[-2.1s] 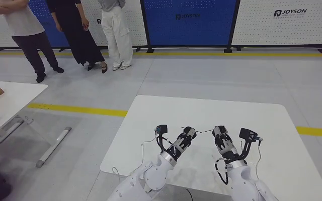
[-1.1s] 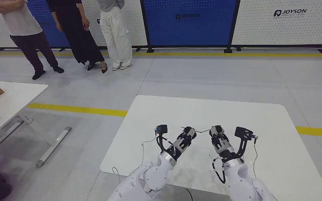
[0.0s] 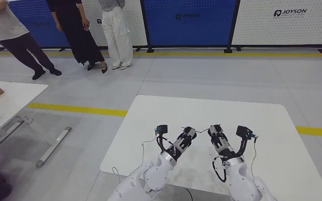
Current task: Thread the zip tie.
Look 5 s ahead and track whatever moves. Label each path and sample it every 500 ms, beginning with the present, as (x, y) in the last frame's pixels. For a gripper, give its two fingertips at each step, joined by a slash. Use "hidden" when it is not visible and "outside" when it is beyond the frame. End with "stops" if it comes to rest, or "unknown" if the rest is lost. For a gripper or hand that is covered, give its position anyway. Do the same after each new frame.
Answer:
robot's left gripper: (195, 128)/(195, 128) (196, 128)/(196, 128) (196, 129)/(196, 129) (195, 129)/(196, 129) (197, 129)/(197, 129) (194, 131)/(203, 131) (200, 131)/(200, 131) (200, 130)/(200, 130) (198, 129)/(198, 129) (200, 130)/(200, 130) (203, 132)/(203, 132)
robot's right gripper: (211, 126)/(211, 126) (211, 127)/(211, 127) (211, 128)/(213, 129) (208, 130)/(210, 131) (208, 130)/(208, 131) (210, 130)/(210, 130) (209, 131)/(209, 131) (208, 131)/(208, 131) (207, 130)/(212, 132) (209, 131)/(209, 131) (208, 132)/(208, 132)

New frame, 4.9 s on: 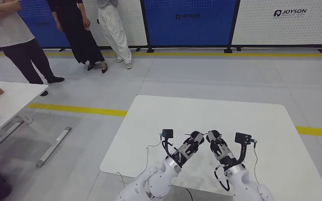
robot's left gripper: (203, 132)/(203, 132) (202, 131)/(202, 131) (201, 131)/(203, 131) (203, 132)/(204, 132) (203, 132)/(203, 132) (202, 130)/(202, 130) (203, 131)/(203, 131) (203, 132)/(203, 133) (191, 132)/(204, 134) (198, 130)/(202, 130) (201, 130)/(201, 130)

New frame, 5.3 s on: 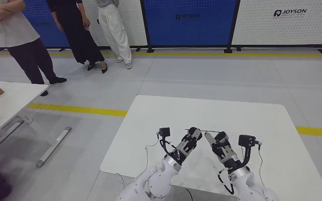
robot's right gripper: (205, 134)/(218, 134) (207, 137)/(226, 138) (208, 135)/(231, 133) (205, 134)/(229, 132) (202, 136)/(217, 133) (204, 134)/(215, 132) (208, 133)/(208, 133) (205, 134)/(211, 133) (203, 135)/(210, 133) (207, 133)/(207, 133) (206, 134)/(206, 134)

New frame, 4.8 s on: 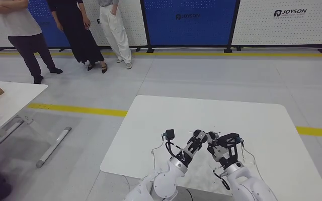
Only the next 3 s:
black zip tie: (200, 133) (199, 132) (198, 131) (197, 131) (192, 128) (186, 125) (181, 123)
black zip tie: (209, 133) (207, 133) (204, 133) (201, 134) (196, 132) (189, 129) (183, 126)
robot's left gripper: (205, 130)/(205, 130) (205, 129)/(205, 129) (204, 128)/(204, 128) (203, 128)/(203, 128) (197, 125)/(197, 125) (184, 121)/(184, 121) (185, 121)/(186, 121)
robot's right gripper: (206, 133)/(207, 133) (205, 134)/(205, 134) (205, 135)/(205, 135) (205, 136)/(205, 136) (209, 132)/(220, 130) (247, 133)/(260, 138) (256, 128)/(264, 138)

